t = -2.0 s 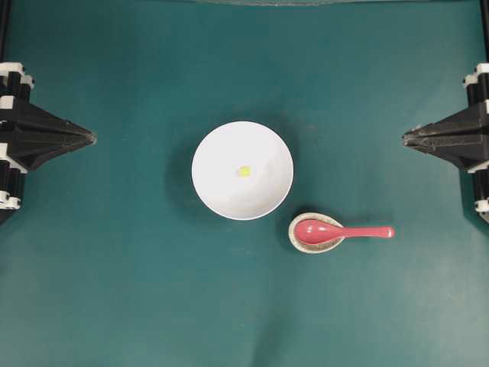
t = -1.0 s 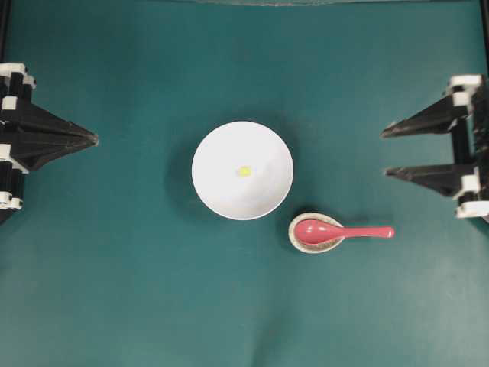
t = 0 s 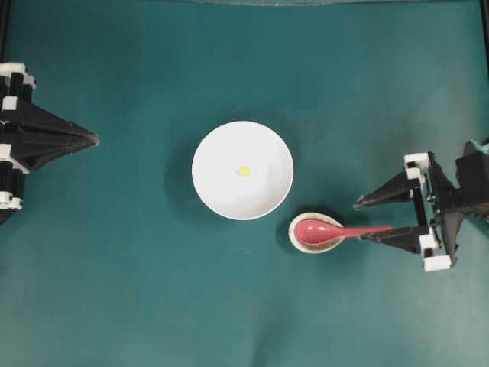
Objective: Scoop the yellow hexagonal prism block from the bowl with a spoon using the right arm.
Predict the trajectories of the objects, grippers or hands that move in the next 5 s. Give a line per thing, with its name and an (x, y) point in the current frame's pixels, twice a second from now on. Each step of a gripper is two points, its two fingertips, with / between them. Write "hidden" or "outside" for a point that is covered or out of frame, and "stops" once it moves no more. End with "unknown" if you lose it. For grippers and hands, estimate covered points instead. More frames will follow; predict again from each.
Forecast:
red spoon: (339, 232) (339, 232) (339, 232) (339, 232) (339, 233) (338, 236) (337, 235) (329, 212) (311, 189) (295, 171) (283, 159)
robot's right gripper: (369, 246)/(361, 196) (363, 251)/(359, 205) (362, 252)/(359, 207) (362, 250)/(359, 209) (362, 249)/(359, 211) (362, 246)/(359, 221) (363, 250)/(359, 223) (359, 226)/(357, 199) (339, 189)/(339, 162) (317, 170)/(319, 144) (303, 165)/(306, 140)

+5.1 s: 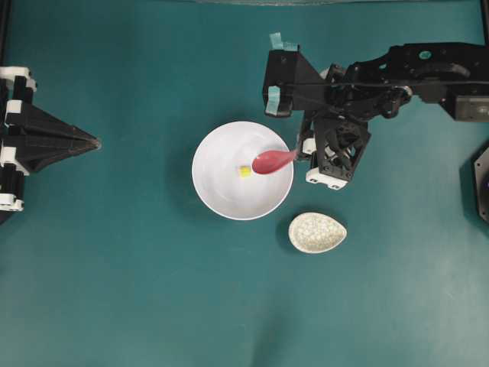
red spoon: (282, 159) (280, 165) (270, 169) (258, 169) (249, 168) (243, 165) (240, 164) stops
yellow hexagonal block: (244, 171) (244, 171) (239, 171) (227, 169) (217, 166) (211, 164) (208, 161) (206, 160) (206, 160) (207, 161) (213, 162)
robot's right gripper: (303, 166)/(306, 141) (301, 172)/(305, 148) (292, 177)/(295, 153) (272, 174)/(276, 150) (264, 172)/(268, 148) (259, 170)/(263, 145) (256, 168)/(260, 143) stops

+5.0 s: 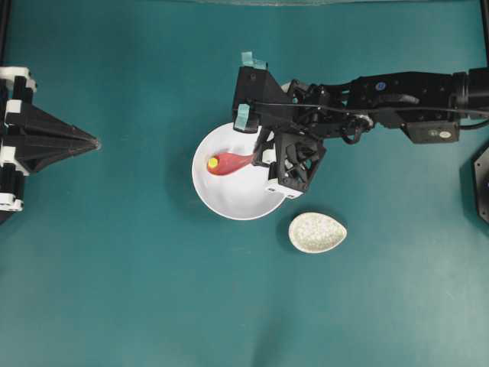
red spoon: (238, 162) (241, 164) (242, 164) (244, 163) (249, 160) (254, 157) (258, 155) (263, 156) stops
yellow hexagonal block: (212, 162) (215, 164) (216, 164) (217, 163) (221, 161) (225, 157) (227, 154) (234, 154) stops
robot's right gripper: (254, 168)/(258, 144) (257, 170)/(261, 146) (258, 171)/(262, 147) (258, 171)/(262, 146) (265, 168)/(269, 143) (272, 169)/(276, 144) (276, 168)/(280, 141) (287, 169)/(290, 141) stops

